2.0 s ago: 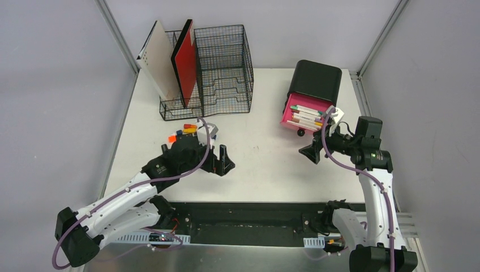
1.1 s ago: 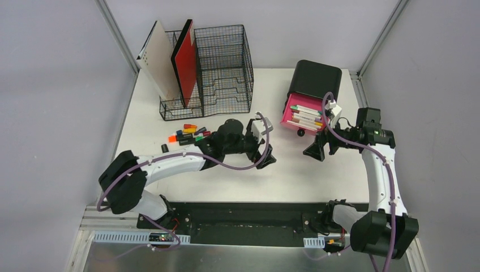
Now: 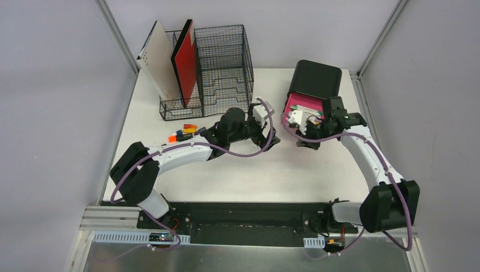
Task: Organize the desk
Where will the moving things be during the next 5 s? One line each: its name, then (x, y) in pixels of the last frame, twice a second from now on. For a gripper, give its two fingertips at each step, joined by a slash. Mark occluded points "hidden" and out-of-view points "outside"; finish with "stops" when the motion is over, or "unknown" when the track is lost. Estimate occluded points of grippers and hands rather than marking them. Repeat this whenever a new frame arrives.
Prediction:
pink top drawer: (306, 113) (307, 109) (309, 104) (314, 88) stops
robot's left gripper: (268, 123)/(281, 139) (265, 120)/(279, 136) (265, 120)/(279, 135) (265, 120)/(279, 134) (264, 119)/(277, 130) (277, 126)/(288, 131) (283, 122)/(297, 125) (293, 113)/(304, 116) (298, 110)/(308, 112) (298, 111)/(308, 111) (302, 108)/(307, 108)
robot's right gripper: (297, 145)/(297, 145) (303, 145)/(303, 145) (307, 131)/(309, 127) (312, 114)/(317, 107) (307, 122)/(318, 113) (314, 126)/(325, 120) (317, 126)/(328, 122) (319, 126)/(332, 122) stops

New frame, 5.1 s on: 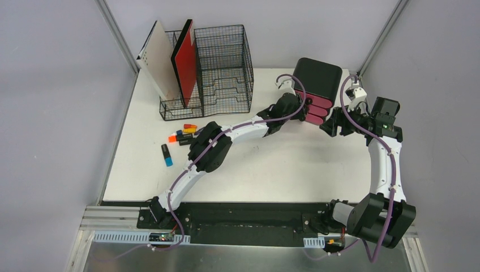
pink middle drawer: (311, 96) (305, 109) (302, 116) stops
black highlighter with blue cap: (167, 155) (167, 155) (167, 155) hidden hidden hidden hidden (169, 156) (170, 155) (173, 156) (186, 158)
robot's left gripper: (302, 108)/(307, 108) (294, 121)/(298, 121) (284, 126)/(299, 127) (269, 129)/(287, 138) (226, 135)/(244, 141) (181, 140)/(199, 133) (163, 153)/(177, 141) (163, 159)/(173, 147) (164, 158)/(173, 150) (168, 155)/(171, 151) (179, 158)/(183, 154)
robot's right gripper: (321, 126)/(334, 121) (321, 126)/(333, 121) (321, 126)/(334, 122) (321, 127)/(333, 122) (320, 128)/(332, 123) (319, 129)/(331, 124) (319, 129)/(331, 124) (319, 129)/(330, 124) (319, 129)/(330, 124) (319, 129)/(330, 124) (314, 130)/(323, 123)

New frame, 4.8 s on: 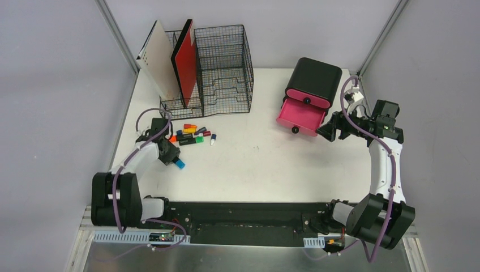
black highlighter with blue cap: (175, 160) (209, 154) (242, 147) (272, 142) (284, 149) (290, 146) (296, 143) (306, 134) (312, 117) (308, 116) (304, 125)
robot's left gripper: (173, 160)/(176, 156) (199, 149)/(202, 146) (247, 145)/(250, 145) (271, 140)/(275, 141) (286, 146)/(290, 149) (287, 142)/(292, 144) (274, 143)/(289, 153) (227, 153)/(246, 165) (214, 158)/(234, 167) stops
robot's right gripper: (316, 130)/(327, 124) (308, 133)/(313, 125) (296, 146)/(295, 136) (294, 146)/(299, 137) (289, 134)/(294, 128) (286, 135)/(288, 133) (288, 136)/(288, 136) (305, 129)/(306, 128) (307, 106)/(309, 105) (302, 110)/(311, 102) (295, 135)/(307, 120)

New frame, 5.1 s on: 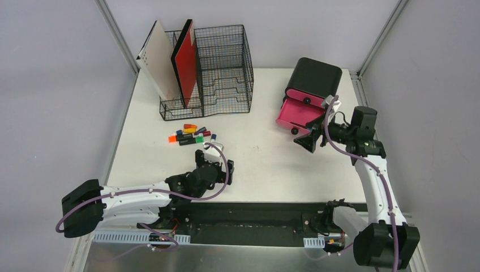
black highlighter with green cap: (191, 141) (191, 141) hidden hidden (191, 141) (191, 141) (190, 143) (188, 148) (192, 152) (205, 149) (228, 141)
robot's left gripper: (212, 159)/(233, 167) (199, 151)/(219, 151) (196, 143)/(215, 141) (190, 143)/(204, 135) (183, 145)/(196, 134) (183, 146)/(196, 135) (184, 147)/(194, 139) (185, 147)/(187, 145) (182, 159)/(186, 156) (202, 147)/(205, 146) (226, 141)/(228, 140)

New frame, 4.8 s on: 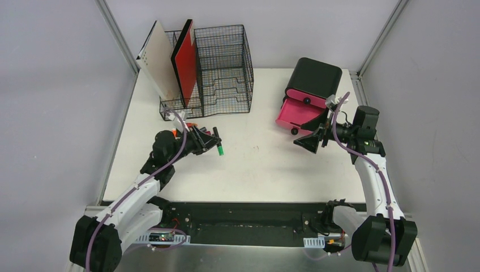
black highlighter with green cap: (218, 141) (242, 139) (265, 141) (280, 143) (292, 144) (295, 141) (297, 141) (302, 142) (307, 138) (310, 128) (310, 118)
robot's left gripper: (218, 139)/(220, 138) (242, 137)/(244, 137) (266, 139)/(269, 140) (286, 144)/(289, 146) (292, 141)/(295, 143) (294, 138)/(298, 140) (289, 138)/(304, 150) (258, 140)/(275, 157) (226, 153)/(244, 167) (220, 154)/(239, 166) (216, 155)/(236, 165)
robot's right gripper: (294, 140)/(301, 126) (294, 141)/(300, 127) (292, 140)/(298, 127) (290, 139)/(297, 127) (291, 131)/(298, 124) (291, 131)/(292, 130) (291, 135)/(292, 134) (296, 135)/(297, 133) (304, 128)/(305, 127) (306, 119)/(307, 117) (306, 110)/(307, 108)

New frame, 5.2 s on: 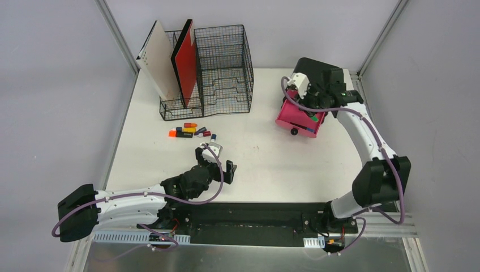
black highlighter with green cap: (310, 113) (302, 121) stops
robot's left gripper: (216, 155)/(236, 164) (216, 155)/(236, 164) (215, 155)/(236, 164) (209, 151)/(230, 159) (195, 147)/(215, 147) (184, 143)/(200, 135) (178, 141)/(189, 131) (179, 141)/(189, 132) (178, 141)/(187, 132) (178, 141)/(187, 133) (179, 140)/(185, 135)
robot's right gripper: (300, 108)/(301, 106) (293, 113)/(299, 103) (301, 119)/(310, 107) (304, 133)/(313, 123) stops

